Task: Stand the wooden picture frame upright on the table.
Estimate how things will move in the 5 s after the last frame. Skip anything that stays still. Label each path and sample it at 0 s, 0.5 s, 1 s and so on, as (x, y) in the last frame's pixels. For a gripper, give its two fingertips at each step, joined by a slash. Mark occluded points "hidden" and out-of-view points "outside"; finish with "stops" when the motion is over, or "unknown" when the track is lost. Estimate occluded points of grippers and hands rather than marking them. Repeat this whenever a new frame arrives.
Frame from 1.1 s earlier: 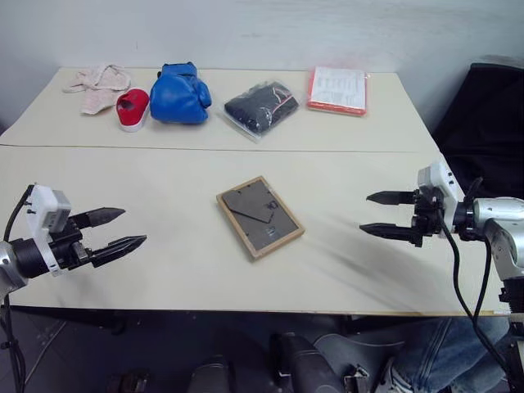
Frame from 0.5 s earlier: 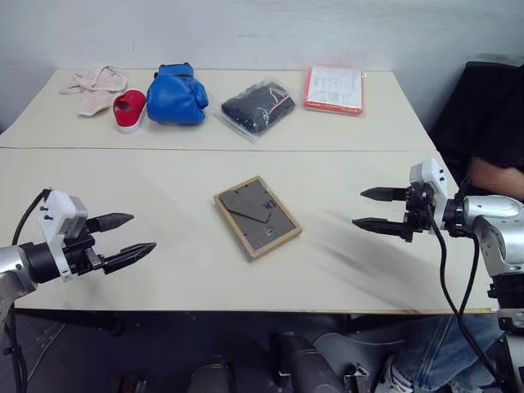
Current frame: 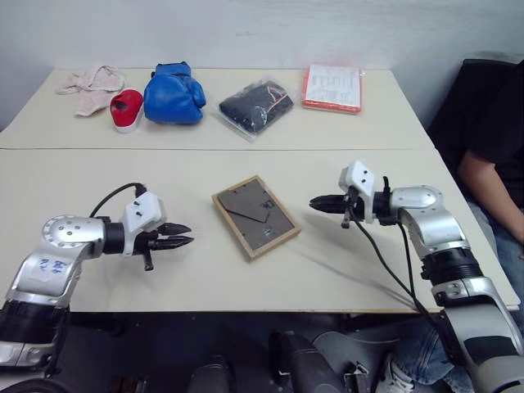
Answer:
wooden picture frame: (258, 217) (257, 217) (259, 218) (261, 217) (262, 214) (246, 198) (256, 180) (257, 184) (259, 181) (260, 178) (260, 174)
left gripper: (192, 229)/(194, 239) (220, 216)/(221, 218) (228, 219)/(230, 219) (236, 235)/(239, 233) (265, 239)/(271, 235) (245, 231)/(249, 227) (251, 219)/(257, 214) (250, 221)/(256, 217) (252, 219)/(258, 215) (253, 218)/(259, 213) (255, 215)/(260, 210)
right gripper: (310, 201)/(309, 205) (290, 218)/(290, 221) (289, 227)/(289, 229) (292, 225)/(292, 227) (290, 223)/(290, 226) (300, 214)/(298, 228) (276, 172)/(266, 204) (273, 170)/(263, 206) (279, 174)/(270, 210) (281, 165)/(276, 200) (293, 154)/(294, 180)

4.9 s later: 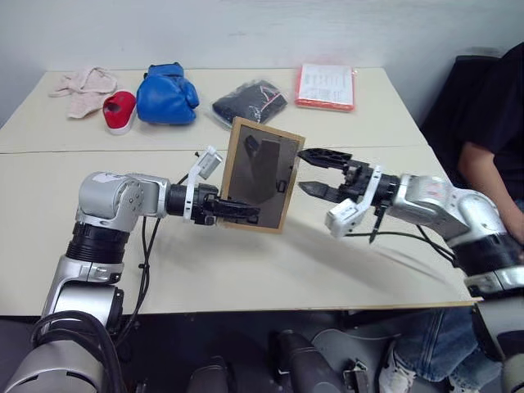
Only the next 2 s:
wooden picture frame: (260, 175) (260, 170) (256, 177) (233, 174) (237, 196)
left gripper: (255, 215)/(260, 210) (255, 211)/(260, 206) (163, 174)/(178, 187) (170, 165)/(196, 205) (165, 160)/(192, 201)
right gripper: (298, 154)/(298, 184) (274, 154)/(276, 163) (269, 166)/(271, 173) (253, 179)/(246, 196) (249, 205)/(243, 214)

